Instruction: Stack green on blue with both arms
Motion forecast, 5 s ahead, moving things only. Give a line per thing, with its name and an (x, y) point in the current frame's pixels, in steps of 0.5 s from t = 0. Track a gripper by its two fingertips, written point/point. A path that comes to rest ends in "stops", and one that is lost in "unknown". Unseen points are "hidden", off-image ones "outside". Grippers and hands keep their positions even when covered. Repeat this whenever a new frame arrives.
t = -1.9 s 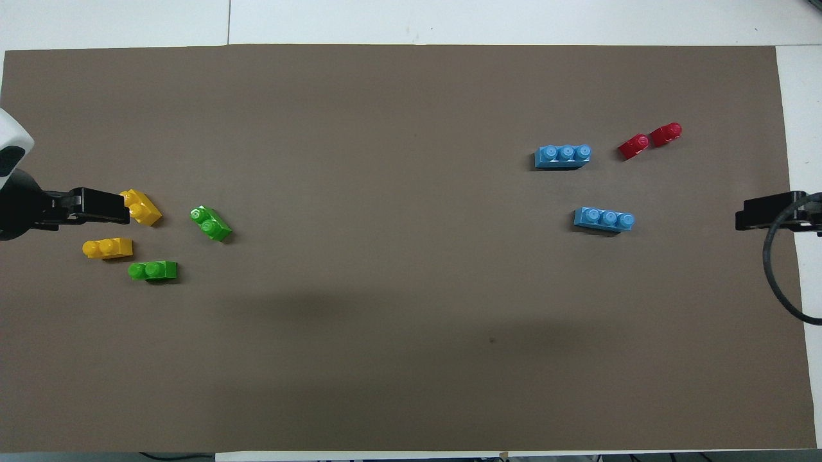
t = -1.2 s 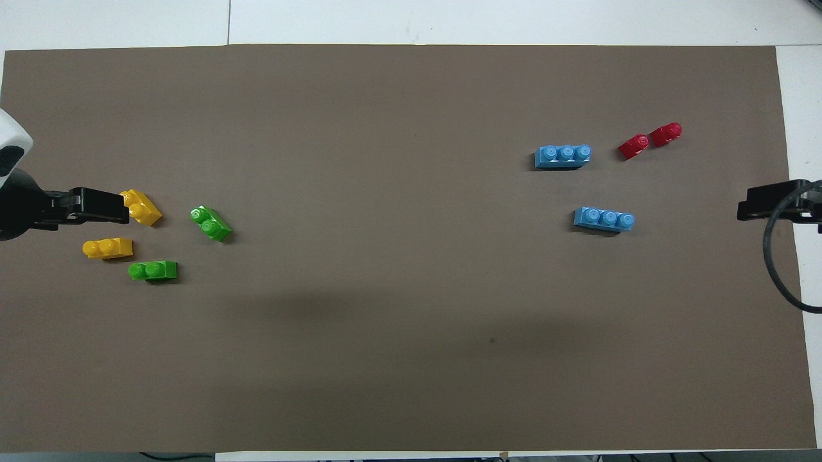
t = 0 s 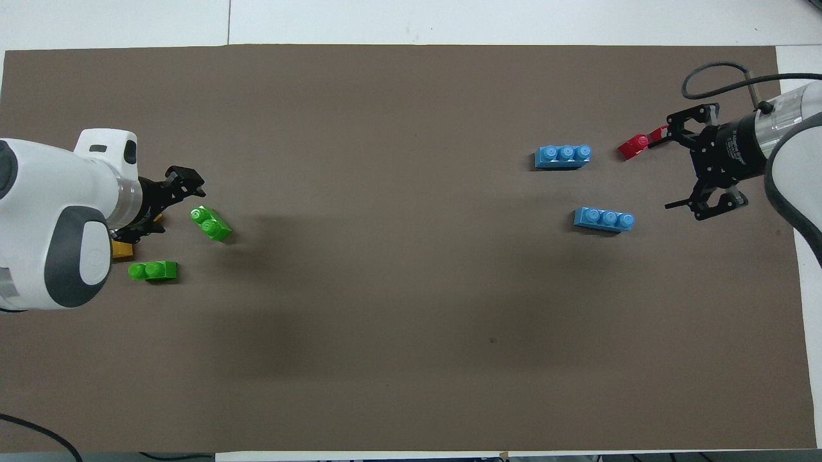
green brick: (211, 223) (211, 223) (211, 223) (211, 223) (211, 223) (211, 224) (208, 220) (198, 206) (215, 192) (255, 185) (280, 186)
robot's left gripper: (198, 191)/(161, 224) (214, 189)/(186, 227) (216, 198)/(188, 235) (215, 196)/(188, 231) (214, 196)/(187, 231) (212, 203)/(195, 225) (209, 208)/(199, 221) (202, 194)/(191, 207) (203, 173)/(190, 188) (251, 171)/(242, 189) (269, 173)/(263, 193)
robot's right gripper: (669, 202)/(653, 147) (646, 182)/(635, 130) (614, 168)/(606, 120) (591, 158)/(586, 111) (579, 155)/(575, 109) (576, 159)/(572, 114) (573, 173)/(568, 130) (584, 173)/(580, 130) (583, 172)/(580, 132) (586, 164)/(584, 142) (582, 161)/(580, 146)

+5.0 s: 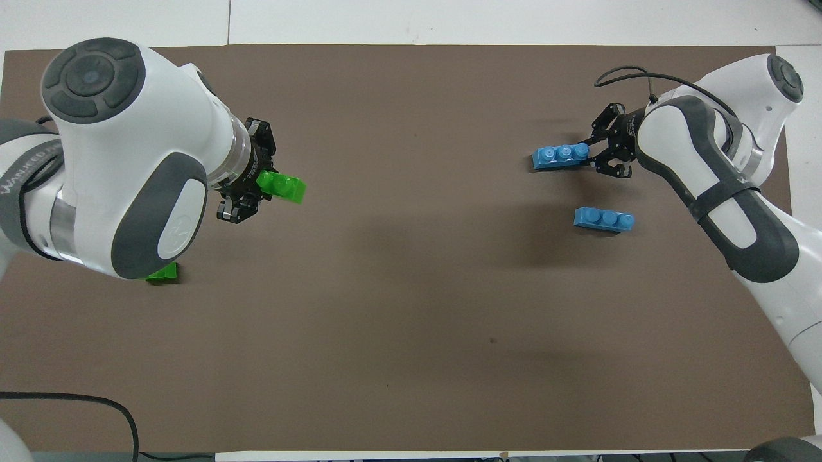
green brick: (280, 186) (284, 187) (290, 187) (300, 190) (318, 192) (333, 191) (352, 194) (357, 201) (359, 207) (360, 212) (361, 215)
blue brick: (561, 155) (528, 151) (445, 170) (388, 188) (378, 204) (378, 213) (374, 218) stops
robot's left gripper: (270, 173)/(263, 193) (272, 174)/(267, 195) (275, 175)/(271, 196) (284, 178)/(281, 199) (306, 182)/(304, 203) (316, 178)/(316, 197) (343, 187)/(343, 205) (343, 191)/(343, 208) (347, 196)/(346, 213) (349, 205)/(347, 222) (349, 206)/(348, 223)
robot's right gripper: (583, 161)/(582, 146) (558, 159)/(557, 143) (471, 171)/(469, 154) (414, 193)/(414, 175) (401, 215)/(402, 198) (404, 221)/(405, 204) (394, 226)/(395, 210) stops

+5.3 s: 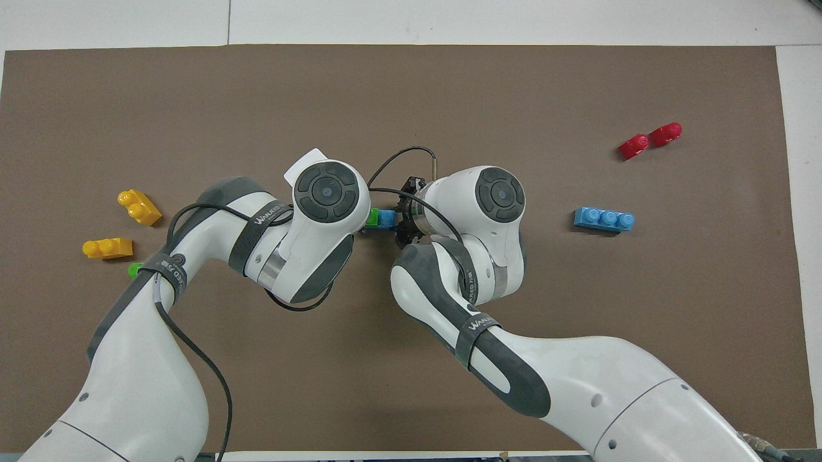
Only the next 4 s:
robot's left gripper: (349, 206)/(348, 223) (342, 188)/(338, 235) (291, 170)/(272, 219) (208, 163)/(165, 202) (146, 199)/(82, 217) (133, 220)/(67, 230) (124, 232)/(57, 245) (119, 230)/(51, 243) (117, 226)/(49, 239)
robot's right gripper: (394, 227)/(395, 210) (397, 239)/(400, 200) (402, 232)/(407, 188) (461, 190)/(467, 140) (561, 179)/(541, 125) (689, 180)/(636, 156) (756, 215)/(689, 209) (783, 223)/(710, 218) (790, 232)/(715, 227)

